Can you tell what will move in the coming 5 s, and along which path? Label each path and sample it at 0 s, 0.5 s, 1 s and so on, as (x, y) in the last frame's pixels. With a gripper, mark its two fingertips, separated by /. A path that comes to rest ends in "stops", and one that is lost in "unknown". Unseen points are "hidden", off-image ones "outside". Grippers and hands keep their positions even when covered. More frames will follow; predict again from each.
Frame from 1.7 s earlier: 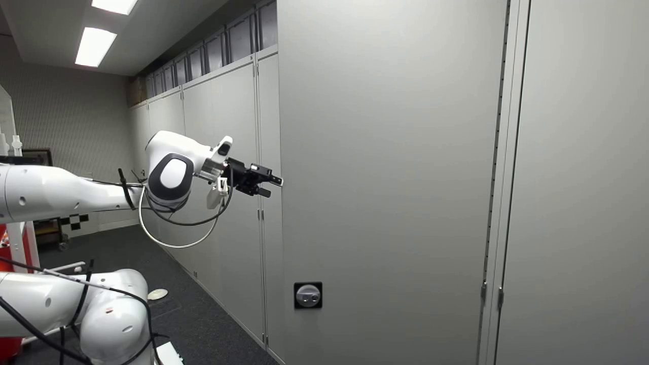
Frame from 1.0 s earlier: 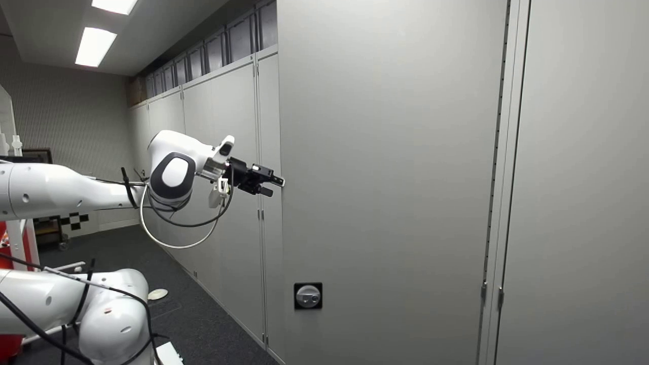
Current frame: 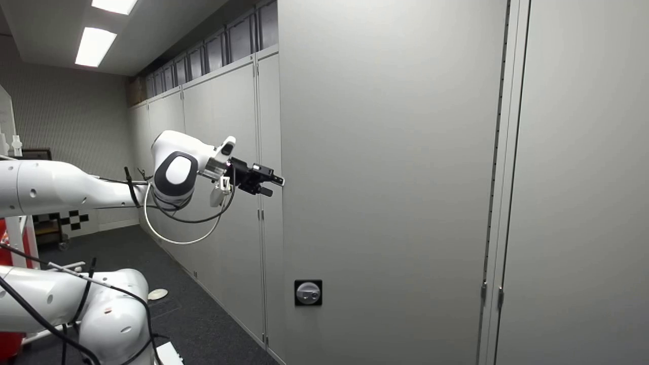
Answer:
gripper: (284, 183)/(273, 193) (285, 180)/(274, 190) (289, 177)/(278, 187) (289, 177)/(278, 187) (288, 176)/(276, 186) (291, 173)/(279, 183) (292, 171)/(280, 181) (291, 169)/(279, 179) stops

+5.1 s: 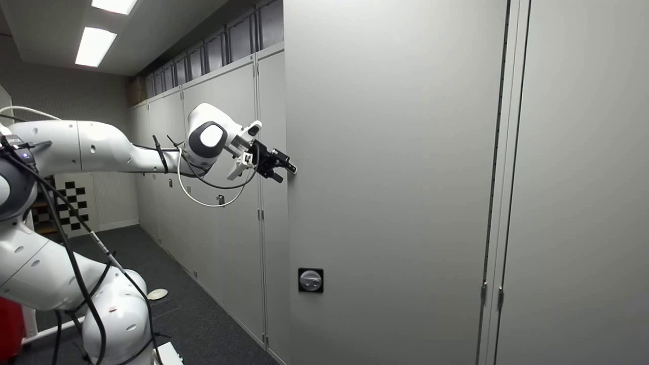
gripper: (296, 172)/(283, 180) (290, 185)/(277, 193) (282, 198)/(270, 205) (273, 206)/(263, 213) (276, 208)/(267, 214) (281, 201)/(274, 207) (294, 192)/(289, 196) (300, 190)/(298, 191) (297, 182)/(297, 182) (296, 177)/(296, 177) (295, 174)/(294, 174)

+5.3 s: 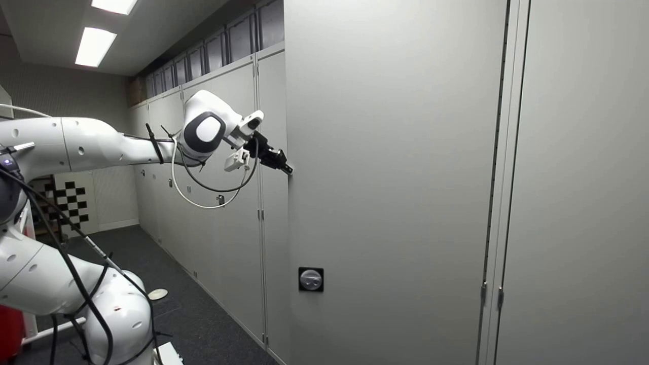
gripper: (293, 173)/(293, 173) (296, 169)/(296, 169) (301, 166)/(301, 167) (301, 166)/(300, 166) (301, 164)/(301, 164) (305, 162)/(305, 162) (311, 166)/(310, 166) stops

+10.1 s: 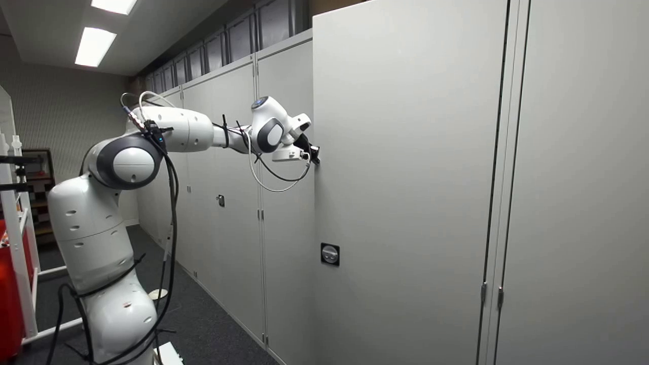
gripper: (319, 163)/(319, 163) (322, 162)/(321, 162) (324, 161)/(324, 161) (326, 161)/(326, 161) (329, 160)/(329, 160) (332, 159)/(332, 159) (334, 159)/(334, 159) (336, 159)/(336, 159) (338, 159)/(338, 159) stops

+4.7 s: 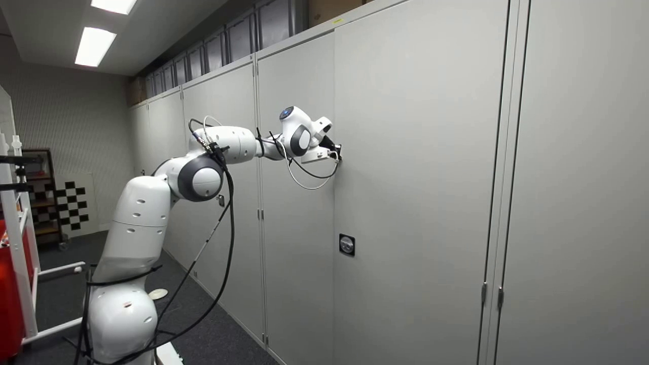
gripper: (341, 160)/(341, 160) (342, 160)/(342, 160) (343, 160)/(343, 160) (344, 162)/(343, 162) (345, 164)/(345, 164) (345, 164)/(345, 164) (345, 162)/(345, 162) (341, 161)/(341, 161) (331, 164)/(330, 164) (317, 176)/(317, 176) (303, 189)/(303, 189)

